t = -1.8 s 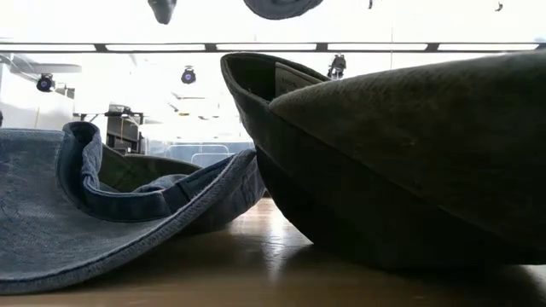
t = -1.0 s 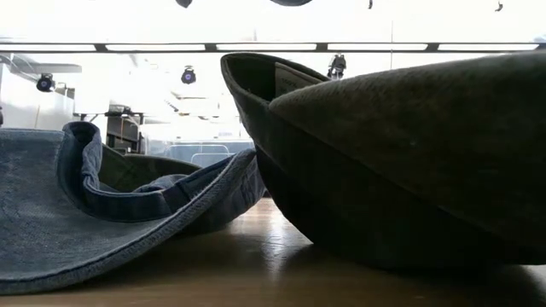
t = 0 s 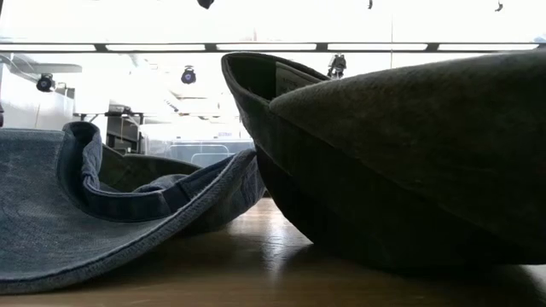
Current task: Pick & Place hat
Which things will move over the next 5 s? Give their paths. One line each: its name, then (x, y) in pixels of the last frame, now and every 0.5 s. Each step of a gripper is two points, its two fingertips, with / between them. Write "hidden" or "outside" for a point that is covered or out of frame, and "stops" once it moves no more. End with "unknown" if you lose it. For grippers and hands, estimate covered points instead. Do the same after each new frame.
dark navy cap: hidden (256, 3) (231, 2) (232, 2) (258, 3) (268, 3) (277, 3) (269, 2) (263, 2) (265, 2) (280, 3)

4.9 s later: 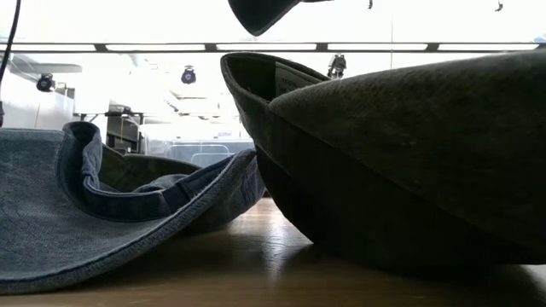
dark navy cap: (275, 2) (299, 7) (334, 26) (352, 44) (352, 54) (352, 61) (356, 73) (358, 84) hidden hidden hidden
robot's left gripper: outside outside outside outside (196, 4)/outside (188, 22)/(190, 19) (184, 17)/(186, 14) stops
robot's right gripper: outside outside (344, 3)/(344, 3) (352, 27)/(352, 27) (347, 38)/(347, 38) (346, 53)/(346, 53) (348, 59)/(348, 59) (343, 68)/(343, 69) (351, 82)/(352, 82) (373, 110)/(373, 110) (387, 109)/(391, 110)

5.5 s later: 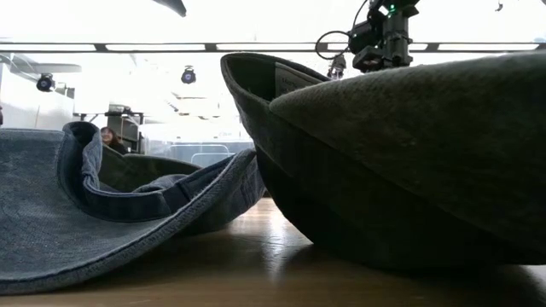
robot's left gripper: (185, 15)/(186, 11) (185, 15)/(186, 11) (186, 15)/(187, 11) (186, 15)/(187, 11) (186, 15)/(187, 11) (186, 14)/(187, 9) (191, 8)/outside (126, 12)/outside (85, 44)/(107, 32) (44, 83)/(72, 76) (28, 61)/(66, 46)
robot's right gripper: (388, 103)/(398, 106) (393, 88)/(398, 90) (411, 127)/(412, 127) (403, 146)/(404, 146) (401, 123)/(402, 124) (418, 29)/(419, 31) outside outside (427, 8)/(427, 12) outside outside

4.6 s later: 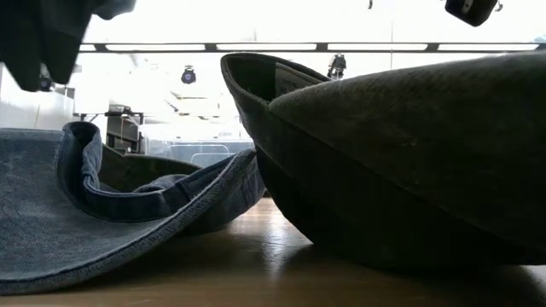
blue denim cap: (107, 205) (107, 205) (107, 205) (107, 205) (107, 205) (118, 189) (167, 111) (215, 33) (255, 8) (290, 20) (324, 31)
olive green cap: (405, 158) (405, 158) (405, 158) (405, 158) (405, 158) (406, 157) (410, 156) (414, 154) stops
robot's left gripper: (29, 80)/(59, 73) (26, 65)/(63, 52) (17, 111)/(58, 100) (29, 152)/(71, 138) (36, 175)/(78, 158) (58, 181)/(80, 173) (130, 97)/(131, 97) outside (258, 0)/outside (265, 19)/(265, 19) (293, 41)/(293, 41)
robot's right gripper: outside outside outside outside outside outside outside outside outside outside/(379, 17) outside

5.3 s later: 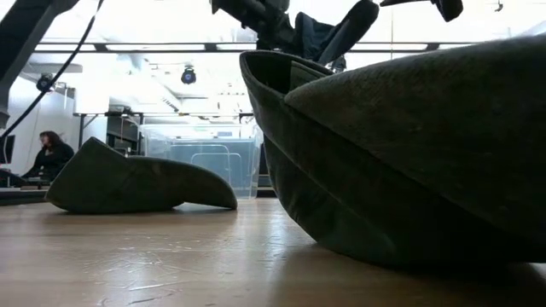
blue denim cap: (331, 36) (324, 19) (329, 17) (324, 14) (318, 11) (315, 8) (322, 5) (326, 5) (332, 5) (345, 7) (355, 17)
robot's left gripper: (301, 44)/(301, 44) (304, 23)/(304, 22) (309, 19)/(309, 19) (303, 11)/(303, 10) outside outside outside outside outside (295, 7)/(298, 4) (258, 28)/(262, 25)
robot's right gripper: outside/(380, 3) outside/(372, 8) outside outside outside outside outside outside outside outside (384, 25)/(384, 25)

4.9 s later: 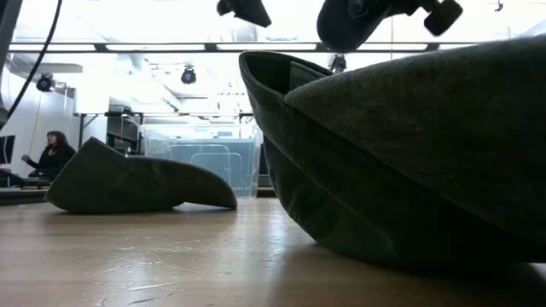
blue denim cap: (355, 12) (353, 35) (348, 41) (350, 75) (355, 83) (360, 91) (363, 96) hidden hidden hidden hidden
robot's left gripper: (263, 24)/(267, 22) (238, 32)/(242, 30) (214, 39)/(217, 37) (211, 48)/(214, 45) (211, 47)/(214, 44) (212, 46)/(214, 43) (201, 24)/(204, 20) (194, 16)/(196, 12) (194, 18)/(196, 14) stops
robot's right gripper: (384, 17)/(384, 17) (377, 53)/(377, 53) (371, 55)/(371, 55) (373, 84)/(373, 84) (403, 75)/(403, 75) (401, 81)/(401, 81) (389, 88)/(389, 88) (384, 95)/(384, 95) (388, 100)/(388, 101) (386, 102)/(392, 104) (377, 99)/(390, 104)

